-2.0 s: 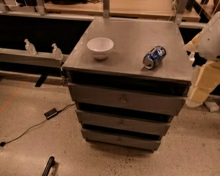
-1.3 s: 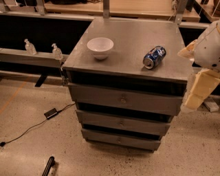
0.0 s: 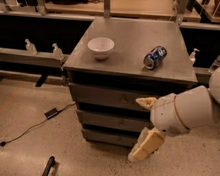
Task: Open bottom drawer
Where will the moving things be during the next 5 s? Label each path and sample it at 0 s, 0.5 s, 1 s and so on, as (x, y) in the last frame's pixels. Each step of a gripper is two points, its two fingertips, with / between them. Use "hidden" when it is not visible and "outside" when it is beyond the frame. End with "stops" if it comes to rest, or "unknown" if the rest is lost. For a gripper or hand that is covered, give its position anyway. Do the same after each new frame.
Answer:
robot gripper with yellow fingers: (136, 100)/(131, 159) (143, 104)/(137, 150) (147, 105)/(144, 143) (147, 109)/(147, 142) (144, 111)/(146, 142) (143, 117)/(147, 147) (141, 131)/(152, 159) (144, 150)/(152, 172) (144, 153)/(151, 175) (144, 148)/(149, 175) (144, 140)/(145, 170)

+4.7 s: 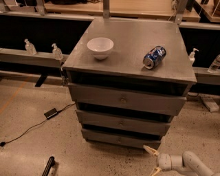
robot gripper with yellow fingers: (144, 146)/(148, 175) (144, 138)/(144, 167) (144, 135)/(140, 163) (143, 134)/(137, 161) (141, 134)/(134, 160) (139, 133)/(133, 159) (140, 133)/(132, 156) (141, 132)/(132, 154) (138, 132)/(131, 150) (136, 134)/(132, 144) (135, 135)/(133, 143)

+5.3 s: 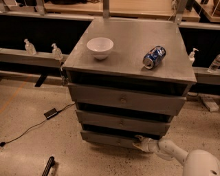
robot gripper with yellow fingers: (135, 136)/(132, 143) (135, 137)/(133, 144) (135, 138)/(133, 144) (135, 138)/(133, 147) (138, 135)/(132, 154) (139, 133)/(133, 158) (137, 134)/(132, 157) (136, 136)/(132, 152) (135, 139)/(132, 153) (137, 141)/(134, 158) (141, 144)/(137, 164)

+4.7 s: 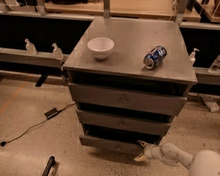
robot gripper with yellow fingers: (137, 141)/(134, 159) (142, 145)/(138, 167) (143, 146)/(140, 168) (142, 147)/(140, 160) (142, 147)/(140, 157) (140, 155)/(139, 158) (139, 151)/(139, 153) (139, 144)/(138, 145) (138, 141)/(138, 143) (138, 141)/(138, 143) (137, 140)/(137, 142)

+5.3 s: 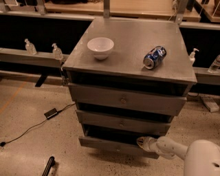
grey wooden drawer: (119, 144) (119, 144) (119, 144) (119, 144) (119, 144) (119, 144) (119, 145) (119, 147) (119, 148) stops
robot gripper with yellow fingers: (137, 139)/(137, 141) (137, 139)/(137, 141) (137, 139)/(137, 141) (137, 139)/(137, 141) (137, 139)/(137, 141) (137, 139)/(137, 142) (137, 139)/(137, 143) (138, 138)/(136, 148) (137, 141)/(136, 148) (136, 145)/(136, 147) (136, 146)/(135, 148)

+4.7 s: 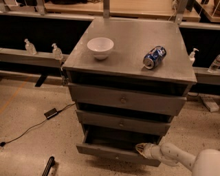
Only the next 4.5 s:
grey wooden drawer: (119, 149) (119, 149) (119, 150) (119, 150) (119, 150) (119, 151) (118, 152) stops
robot gripper with yellow fingers: (136, 145)/(135, 147) (136, 146)/(135, 149) (135, 147)/(135, 149) (134, 148)/(133, 150) (132, 148)/(132, 150) (132, 149)/(132, 151) (134, 151)/(133, 154) (135, 152)/(135, 156) stops

